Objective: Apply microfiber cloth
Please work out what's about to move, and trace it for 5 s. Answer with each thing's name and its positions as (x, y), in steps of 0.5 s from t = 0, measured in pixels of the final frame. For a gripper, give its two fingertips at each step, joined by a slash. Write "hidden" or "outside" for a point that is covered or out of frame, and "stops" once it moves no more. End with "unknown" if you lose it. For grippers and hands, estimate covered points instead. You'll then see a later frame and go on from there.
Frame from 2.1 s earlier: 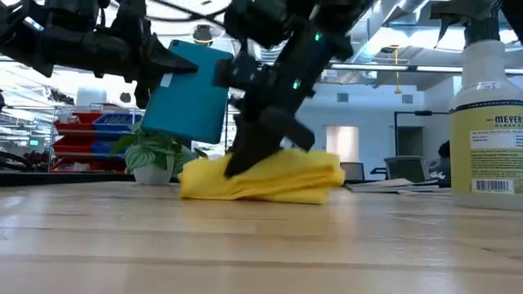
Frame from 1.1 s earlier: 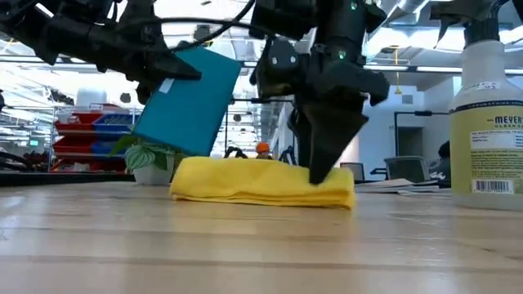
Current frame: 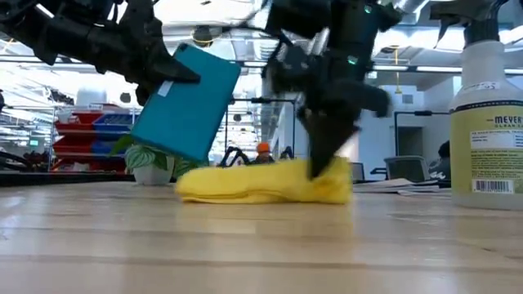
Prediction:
yellow microfiber cloth: (266, 183) (275, 187) (272, 188) (268, 188) (265, 189) (265, 189) (265, 192) (266, 194) (266, 195) (268, 198) (246, 195)
teal tablet: (186, 103) (186, 103) (187, 100) (188, 97) (191, 86) (229, 116) (243, 141) (243, 153) (239, 168) (232, 190) (223, 189)
left gripper: (200, 79)/(196, 81) (200, 80)/(196, 82) (202, 77)/(198, 78) (203, 73)/(199, 75) (208, 61)/(203, 64) (253, 109)/(248, 108) (275, 139)/(271, 137) (278, 126)/(272, 123) (229, 131)/(224, 128) (149, 161)/(145, 158) (161, 161)/(157, 160)
right gripper: (314, 180)/(310, 176) (309, 152)/(297, 158) (298, 148)/(288, 151) (286, 145)/(280, 144) (284, 123)/(281, 121) (310, 63)/(307, 61) (323, 43)/(319, 40) (324, 45)/(320, 42) (324, 86)/(319, 83) (324, 152)/(317, 150) (310, 165)/(302, 163)

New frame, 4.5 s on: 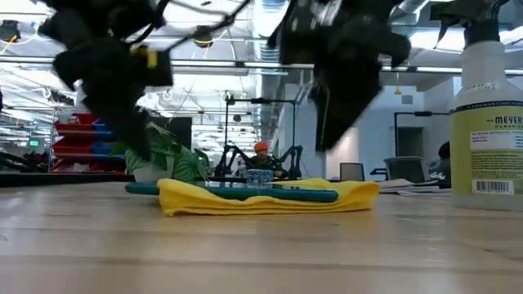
yellow microfiber cloth: (268, 198) (246, 195) (224, 192) (216, 190) stops
teal tablet: (232, 190) (223, 189) (214, 187) stops
cleaner spray bottle: (489, 110) (489, 110) (489, 110) (489, 110) (489, 110) (489, 110) (489, 110) (498, 109) (507, 110) (514, 116) (521, 121)
left gripper: (149, 161)/(145, 158) (161, 161)/(157, 160) (174, 160)/(169, 161) (170, 132)/(166, 128) (155, 85)/(154, 72) (153, 74)/(156, 63) (162, 89)/(161, 76) (164, 88)/(162, 74) (162, 83)/(159, 69) (155, 81)/(152, 68) (149, 80)/(144, 66)
right gripper: (324, 152)/(317, 150) (310, 165)/(302, 163) (296, 178)/(288, 175) (304, 149)/(297, 146) (326, 93)/(321, 88) (352, 108)/(350, 100) (366, 118)/(366, 108) (369, 107)/(373, 94) (378, 100)/(387, 81) (396, 106)/(411, 74) (415, 113)/(436, 67)

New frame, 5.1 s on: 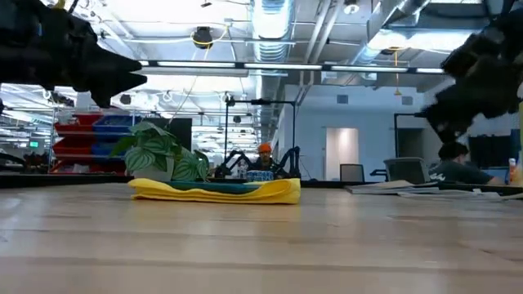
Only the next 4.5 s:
right gripper: (418, 114)/(440, 66) (420, 90)/(439, 58) (421, 65)/(437, 50) stops

